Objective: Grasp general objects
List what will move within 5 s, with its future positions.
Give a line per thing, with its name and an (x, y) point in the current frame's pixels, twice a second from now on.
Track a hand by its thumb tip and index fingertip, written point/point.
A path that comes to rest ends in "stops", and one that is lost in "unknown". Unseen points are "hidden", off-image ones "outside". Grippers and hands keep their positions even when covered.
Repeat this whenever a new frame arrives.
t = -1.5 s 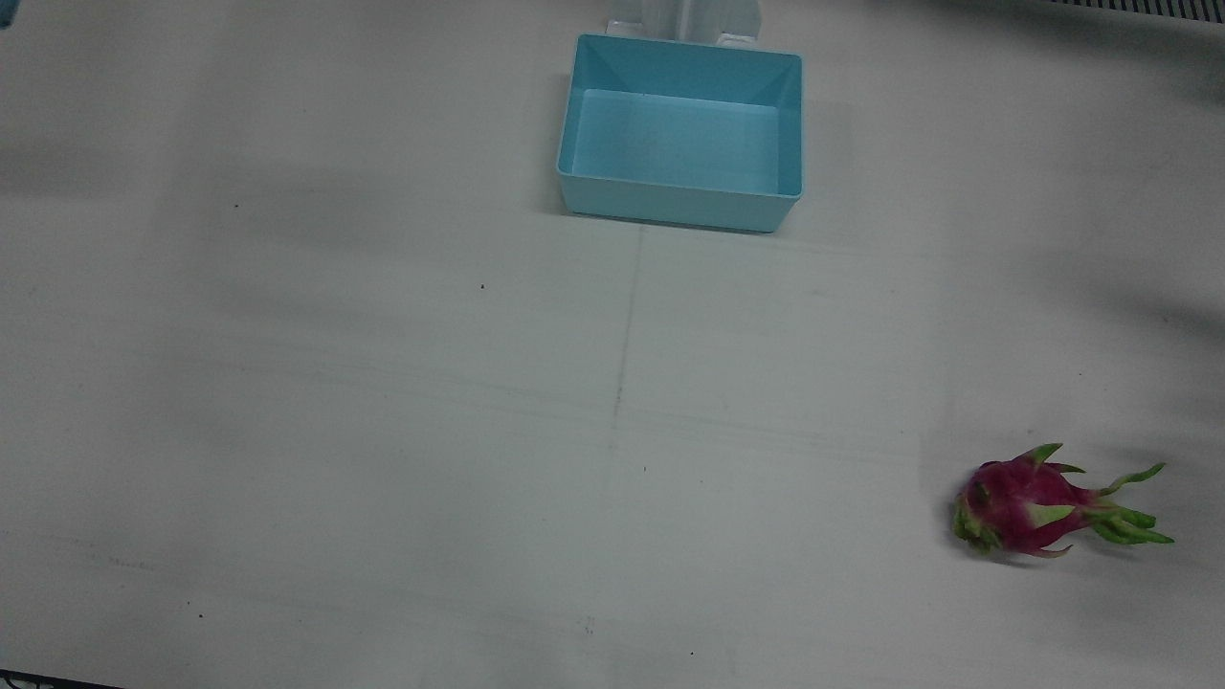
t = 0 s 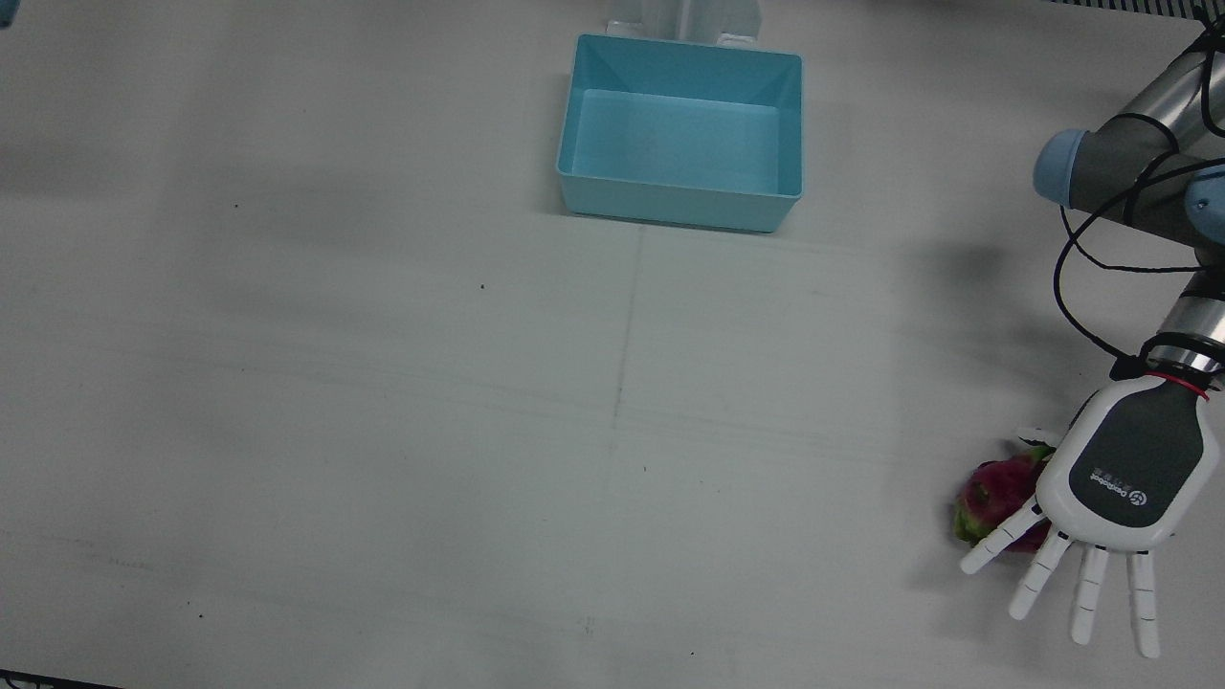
pink dragon fruit: (1043, 505) (1049, 505) (1054, 504) (1042, 496) (962, 460) (886, 380) (813, 269) (739, 159) (703, 99) (692, 73) (680, 61)
white five-fingered robot hand: (1037, 444)/(967, 568) (1029, 448)/(977, 562) (1021, 452)/(987, 556) (998, 447)/(980, 544) (917, 405)/(902, 508) (844, 327)/(823, 421) (777, 223)/(744, 300) (710, 120)/(665, 179) (680, 62)/(627, 116) (675, 34)/(615, 93) (669, 14)/(599, 72)

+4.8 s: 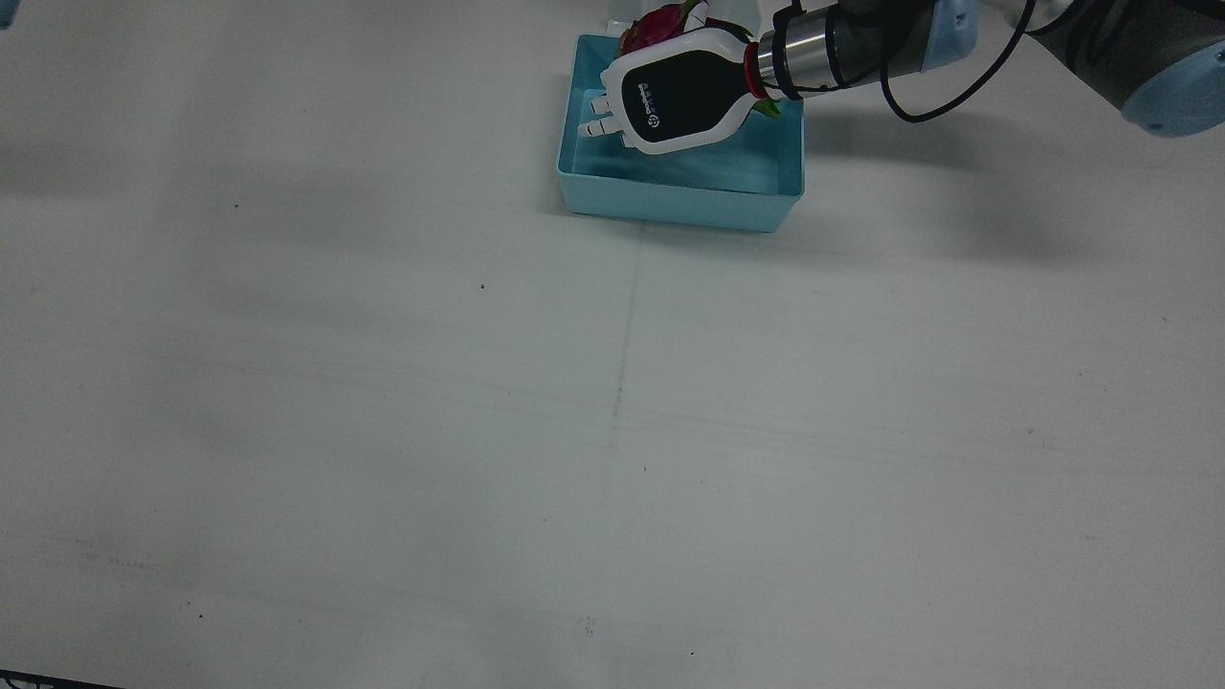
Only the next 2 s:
pink dragon fruit: (685, 57) (671, 66) (662, 80) (662, 103) (662, 126)
white five-fingered robot hand: (672, 17)/(609, 78) (666, 9)/(584, 63) (681, 14)/(582, 74) (728, 38)/(617, 125) (775, 62)/(652, 175)

